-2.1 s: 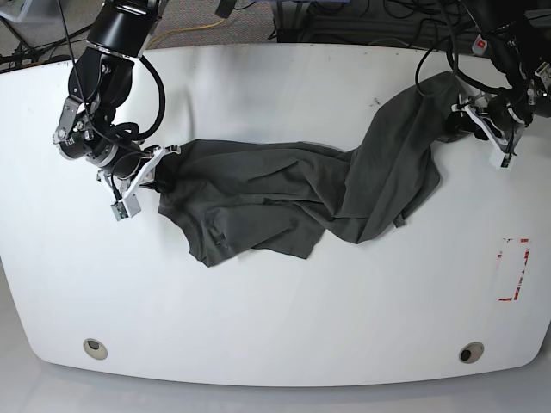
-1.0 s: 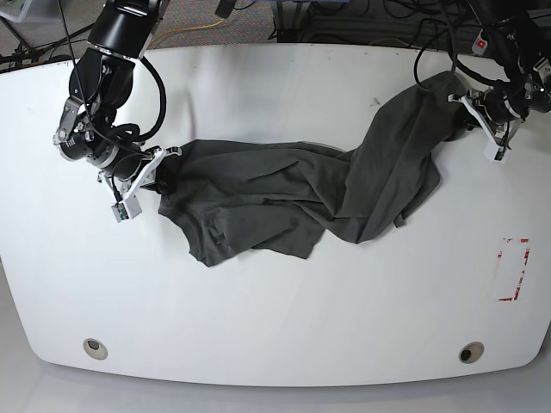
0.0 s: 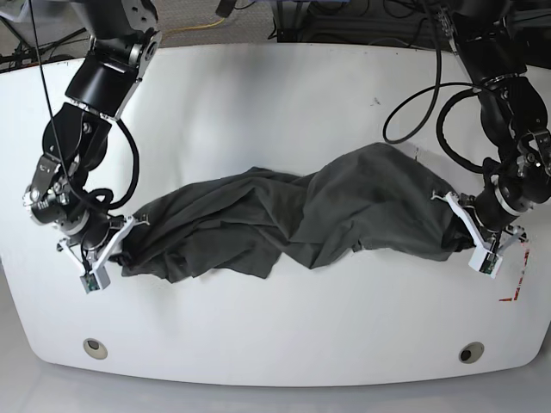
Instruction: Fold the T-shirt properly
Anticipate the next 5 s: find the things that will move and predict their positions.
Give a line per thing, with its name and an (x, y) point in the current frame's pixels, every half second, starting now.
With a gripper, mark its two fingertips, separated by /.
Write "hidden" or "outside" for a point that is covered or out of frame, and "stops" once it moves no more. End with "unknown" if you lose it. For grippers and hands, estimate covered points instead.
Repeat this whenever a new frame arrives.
dark grey T-shirt: (301, 215) (301, 265) (306, 310) (327, 331) (329, 268) (330, 216) (329, 187) (332, 165) (332, 161) stops
robot's left gripper: (449, 256)/(447, 255) (476, 318)/(474, 318) (541, 395)/(539, 395) outside outside outside outside outside outside outside/(549, 135) outside/(549, 136)
robot's right gripper: (129, 263)/(128, 263) (113, 341)/(112, 341) outside outside (90, 310)/(89, 310) (112, 210)/(111, 210) (123, 158)/(123, 158) (139, 137)/(116, 140) (178, 188)/(150, 196) (214, 242)/(185, 248) (238, 237)/(211, 241)

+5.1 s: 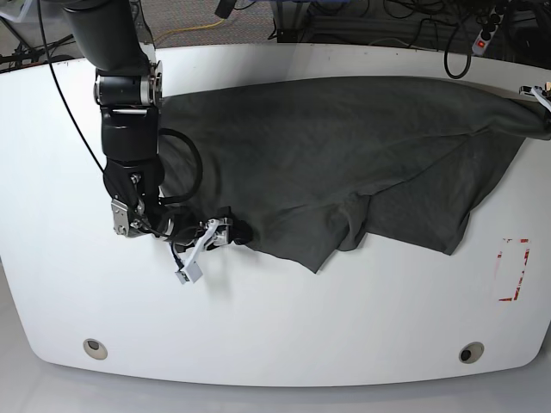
dark grey T-shirt: (334, 161) (334, 161) (333, 160) (306, 178) (272, 219) (274, 288) (306, 353) (292, 296) (275, 242) (268, 214) (267, 198)
robot's left gripper: outside/(549, 136) outside/(549, 137) (541, 155)/(539, 154) (511, 201)/(510, 201) (464, 291)/(463, 290) (509, 384)/(507, 383) (547, 407)/(545, 407) (522, 326)/(520, 325) (489, 210)/(487, 209) (470, 136)/(468, 135) (483, 118)/(457, 98)
robot's right gripper: (245, 240)/(219, 242) (279, 232)/(253, 236) (253, 238)/(253, 238) (167, 230)/(166, 230) (118, 307)/(118, 307) (79, 411)/(78, 411) outside (87, 330)/(86, 330) (90, 232)/(89, 233) (96, 180)/(95, 180) (101, 166)/(100, 167)

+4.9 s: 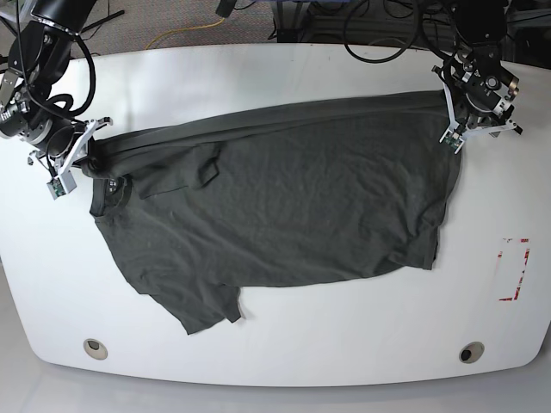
dark grey T-shirt: (267, 200) (268, 191) (270, 182) (270, 176) stops
robot's left gripper: (479, 122)/(458, 107) (481, 116)/(454, 95) (460, 118)/(433, 96) (489, 163)/(459, 145) (522, 179)/(490, 171) (535, 173)/(503, 167) (535, 173)/(503, 166) (533, 192)/(500, 186) (496, 198)/(453, 199) (456, 211)/(419, 213) (439, 227)/(409, 232)
robot's right gripper: (100, 168)/(99, 168) (103, 134)/(79, 140) (105, 117)/(72, 122) (89, 150)/(57, 151) (108, 208)/(77, 206) (119, 247)/(91, 241) (127, 241)/(100, 234) (146, 244)/(125, 239) (146, 240)/(143, 239) stops

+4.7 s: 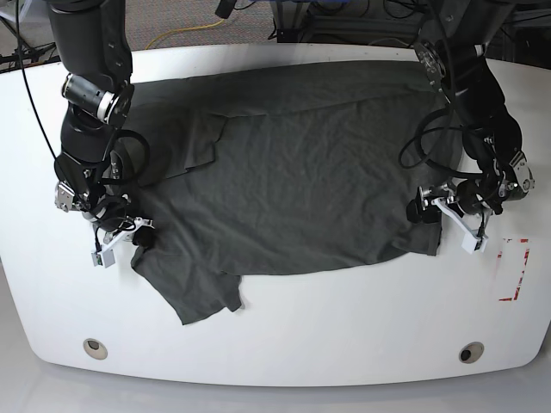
dark grey T-shirt: (271, 176) (271, 176) (276, 170) (288, 151) (310, 158) (316, 160) (317, 160) (319, 160) (318, 162) (311, 170) (315, 240)
robot's left gripper: (450, 220)/(414, 224) (427, 225)/(419, 227) (428, 218)/(428, 218) (465, 203)/(464, 203) (482, 236)/(481, 236) (479, 218)/(479, 218) (483, 211)/(482, 211) (486, 212)/(485, 212) (486, 212)/(485, 212) (479, 233)/(478, 233) (496, 306)/(495, 306)
robot's right gripper: (147, 240)/(144, 239) (148, 239)/(145, 239) (148, 239)/(145, 238) (131, 220)/(128, 220) (118, 249)/(116, 249) (144, 218)/(113, 216) (169, 208)/(141, 206) (192, 210)/(166, 211) (178, 212)/(177, 212) (159, 230)/(158, 230) (116, 315)/(115, 316)

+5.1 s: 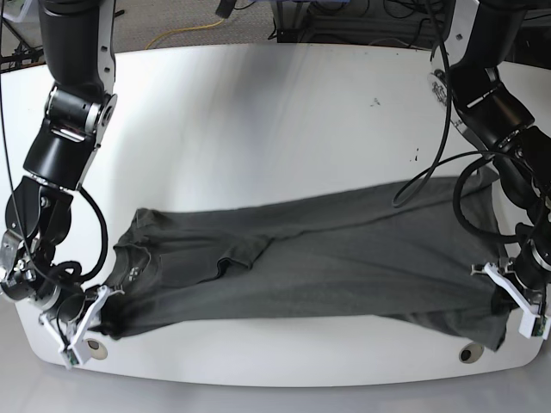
dark grey T-shirt: (317, 262) (312, 359) (315, 289) (295, 224) (296, 195) (297, 174) (297, 170) stops
robot's left gripper: (503, 326)/(502, 326) (549, 383)/(549, 383) (515, 314)/(513, 314) (486, 216)/(485, 216) (487, 160)/(486, 159) (502, 140)/(468, 126) (507, 137)/(473, 122) (494, 132)/(463, 115) (450, 119)/(428, 105) (467, 104)/(448, 93) (486, 116)/(463, 103)
robot's right gripper: (112, 338)/(110, 339) outside (89, 333)/(88, 334) (107, 225)/(106, 225) (117, 163)/(116, 164) (121, 128)/(105, 132) (117, 132)/(92, 141) (126, 130)/(101, 140) (147, 130)/(122, 138) (151, 125)/(121, 131) (121, 127)/(90, 137)

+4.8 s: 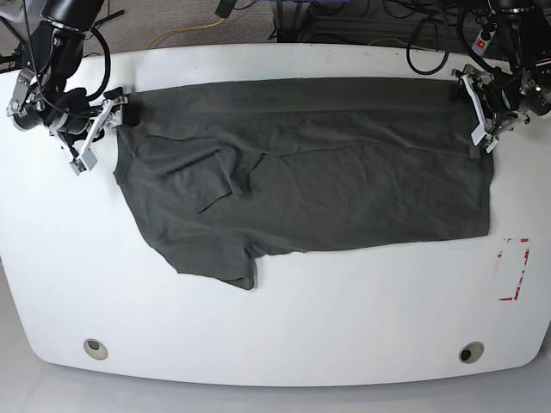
robot's left gripper: (477, 117)/(455, 104) (492, 126)/(469, 111) (496, 121)/(473, 106) (493, 120)/(472, 105) (513, 137)/(489, 122) (529, 159)/(503, 149) (544, 177)/(517, 172) (549, 201)/(522, 197) (518, 231)/(480, 229) (502, 240)/(466, 245) (492, 241)/(458, 247)
robot's right gripper: (132, 126)/(102, 135) (151, 113)/(123, 125) (158, 95)/(129, 104) (126, 95)/(95, 107) (137, 118)/(104, 133) (131, 197)/(99, 202) (153, 241)/(125, 239) (190, 235)/(162, 234) (185, 232)/(184, 232) stops

